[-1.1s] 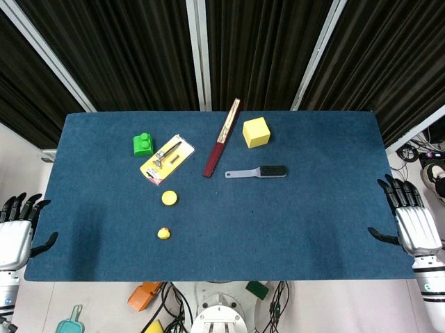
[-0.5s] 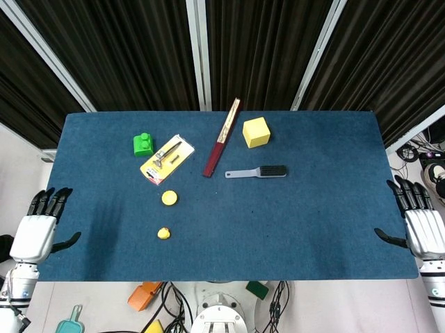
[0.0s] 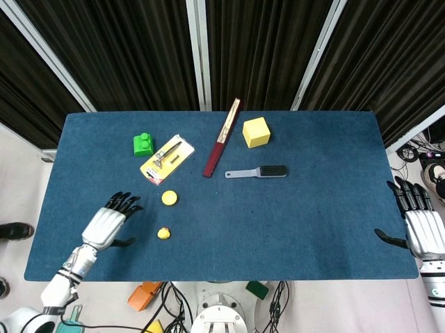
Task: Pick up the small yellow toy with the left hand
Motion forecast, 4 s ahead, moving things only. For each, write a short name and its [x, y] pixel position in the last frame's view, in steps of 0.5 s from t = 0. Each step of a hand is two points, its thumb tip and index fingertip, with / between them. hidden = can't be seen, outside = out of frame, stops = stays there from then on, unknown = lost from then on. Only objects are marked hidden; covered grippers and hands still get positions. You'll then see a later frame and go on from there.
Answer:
small yellow toy duck: [163, 233] [163, 233] [164, 231] [167, 217] [170, 200] stops
left robot hand: [134, 240]/[143, 207] [154, 238]/[163, 215] [160, 237]/[166, 221] [164, 224]/[168, 210] [167, 207]/[170, 193] [167, 204]/[170, 189] [155, 200]/[159, 181] [114, 203]/[113, 176] [77, 218]/[71, 185]
right robot hand: [375, 230]/[388, 182] [378, 231]/[392, 183] [380, 232]/[394, 185] [379, 232]/[394, 185] [380, 233]/[395, 185] [382, 234]/[398, 186] [383, 234]/[398, 186] [382, 235]/[397, 187] [380, 237]/[395, 189]

